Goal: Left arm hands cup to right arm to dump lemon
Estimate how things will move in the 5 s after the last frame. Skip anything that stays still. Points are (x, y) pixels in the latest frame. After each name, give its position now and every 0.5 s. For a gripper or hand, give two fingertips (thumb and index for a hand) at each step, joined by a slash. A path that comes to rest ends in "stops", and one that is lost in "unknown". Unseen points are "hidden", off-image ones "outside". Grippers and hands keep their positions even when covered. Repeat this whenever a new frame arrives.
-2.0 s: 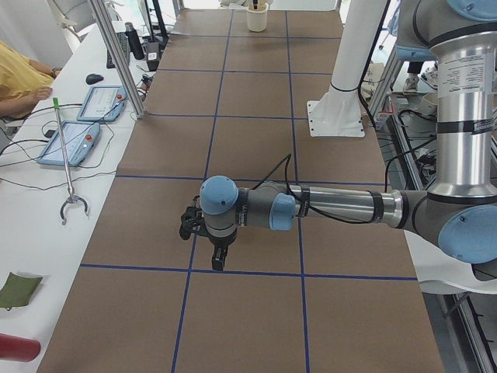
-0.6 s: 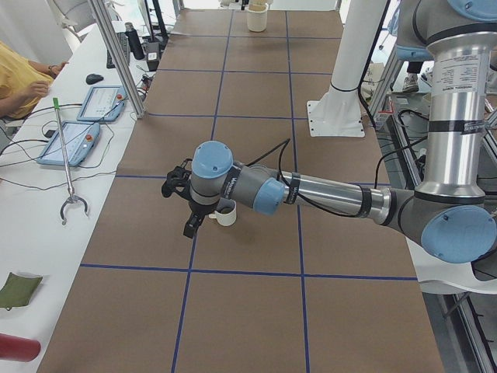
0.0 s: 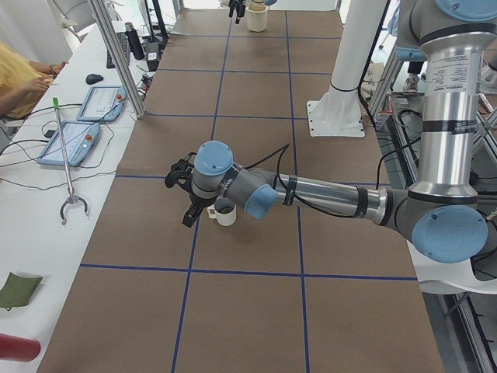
white mug: (224, 214) (224, 214) (224, 214) (224, 213) (223, 212) (220, 200) (209, 167) (190, 119) (194, 102) (202, 91) (210, 80)
robot's left gripper: (192, 221)/(207, 200) (208, 219)/(216, 198) (214, 222)/(221, 202) (216, 224)/(222, 208) (219, 217)/(221, 212) (218, 208)/(219, 207) (207, 167)/(207, 167) (191, 119)/(191, 119) (188, 94)/(188, 94) (199, 88)/(199, 88) (212, 82)/(212, 81)
robot's right gripper: (237, 25)/(231, 19) (238, 32)/(231, 27) (238, 35)/(231, 29) (238, 36)/(232, 30) (238, 37)/(231, 30) (236, 37)/(229, 31) (230, 39)/(222, 33) (222, 50)/(213, 42) (220, 61)/(210, 49) (230, 73)/(218, 59) (230, 79)/(218, 64)

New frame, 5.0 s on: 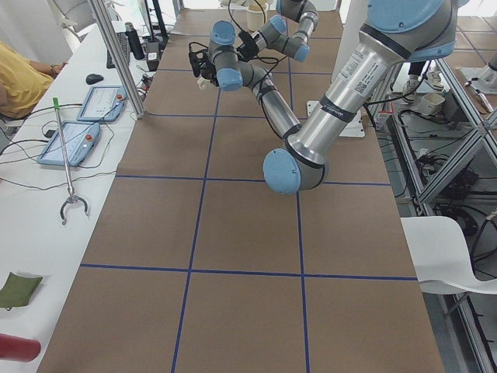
white mug: (210, 80) (216, 78) (221, 75) (223, 74) (224, 74) (226, 73) (222, 68) (218, 62) (214, 56) (220, 40) (229, 24)
hand on the right: (60, 68)/(66, 64) (60, 68)/(66, 64) (60, 68)/(66, 64) (60, 68)/(66, 64) (60, 68)/(66, 64) (60, 68)/(66, 64) (43, 59)/(47, 55) (24, 48)/(24, 44) (4, 37)/(1, 32) stops
robot's left gripper: (212, 82)/(212, 81) (219, 80)/(219, 79) (223, 76)/(223, 75) (226, 73)/(226, 73) (229, 72)/(229, 71) (230, 75)/(228, 67) (223, 81)/(219, 60) (212, 108)/(212, 87) (199, 142)/(205, 123) (193, 168)/(205, 152) (194, 179)/(206, 162)
robot's right gripper: (230, 79)/(218, 64) (229, 78)/(217, 63) (229, 78)/(218, 63) (229, 77)/(218, 63) (229, 77)/(218, 63) (230, 80)/(220, 67) (231, 81)/(222, 69) (226, 79)/(219, 68) (218, 70)/(214, 60) (222, 53)/(219, 44) (235, 32)/(235, 25)

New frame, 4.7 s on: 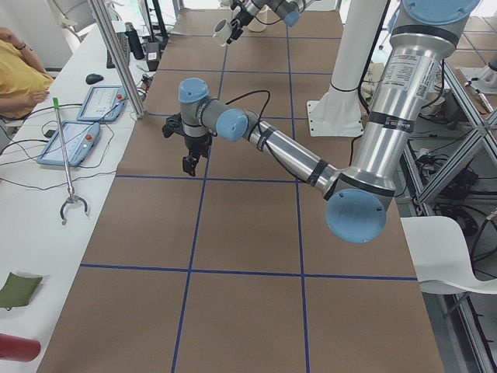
white mug: (223, 32) (234, 17) (243, 8) (250, 4) (253, 2) (254, 2) stops
robot's right gripper: (228, 43)/(227, 36) (239, 26)/(239, 21) (243, 16)/(244, 13) (252, 11)/(252, 11) (257, 3)/(259, 8) outside/(258, 7) outside/(255, 6) outside/(252, 3) outside outside outside

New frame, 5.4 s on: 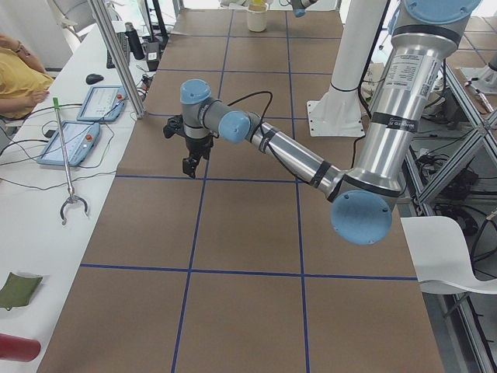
white mug: (257, 1) (257, 1) (257, 1) hidden hidden hidden hidden hidden hidden (209, 9) (206, 19)
robot's left gripper: (193, 176)/(206, 160) (193, 176)/(206, 160) (193, 177)/(206, 160) (193, 177)/(206, 160) (194, 177)/(207, 161) (194, 178)/(207, 161) (195, 178)/(207, 161) (191, 170)/(204, 154) (190, 156)/(204, 140) (196, 133)/(202, 115) (211, 101)/(210, 82)
robot's right gripper: outside outside outside outside outside outside outside outside outside (218, 13)/(212, 7) (208, 29)/(202, 23)

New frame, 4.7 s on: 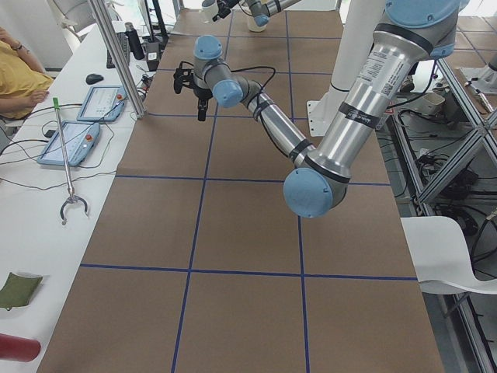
white mug: (209, 9) (204, 27) (202, 43) (207, 56) (208, 62) (209, 67) (210, 68) stops
robot's left gripper: (202, 119)/(204, 101) (215, 90)/(212, 71) (216, 83)/(211, 64) (214, 84)/(208, 66) (211, 82)/(203, 64) (213, 78)/(207, 64) (217, 75)/(214, 67) stops
robot's right gripper: (213, 21)/(208, 15) (203, 38)/(198, 29) (201, 58)/(196, 45) (202, 71)/(198, 56) (208, 77)/(205, 61) (211, 78)/(207, 63) (212, 79)/(208, 64) stops

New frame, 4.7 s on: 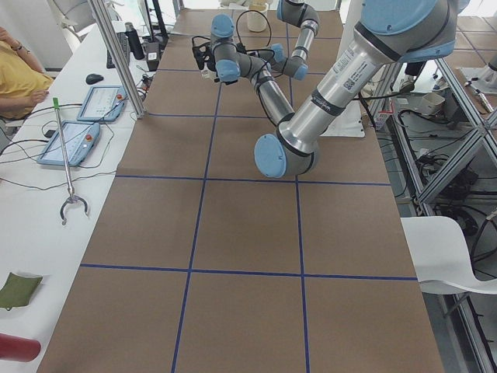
white mug: (213, 70) (212, 70) (210, 71) (210, 71) (208, 73) (200, 79) (194, 89) (191, 110) (190, 131) (203, 159) (216, 187)
robot's left gripper: (219, 76)/(216, 69) (216, 74)/(215, 73) (213, 75)/(213, 74) (213, 75)/(213, 74) (211, 76)/(211, 75) (205, 80)/(205, 79) (195, 93)/(195, 93) (189, 112)/(190, 111) (187, 133)/(187, 132) (196, 164)/(196, 163) (212, 194)/(212, 193)
robot's right gripper: (215, 80)/(211, 65) (215, 80)/(211, 65) (217, 81)/(213, 64) (222, 81)/(219, 64) (233, 75)/(229, 59) (238, 72)/(234, 56) (229, 65)/(226, 49) (211, 59)/(209, 40) (198, 50)/(196, 30) (191, 42)/(187, 24) (189, 31)/(184, 16)

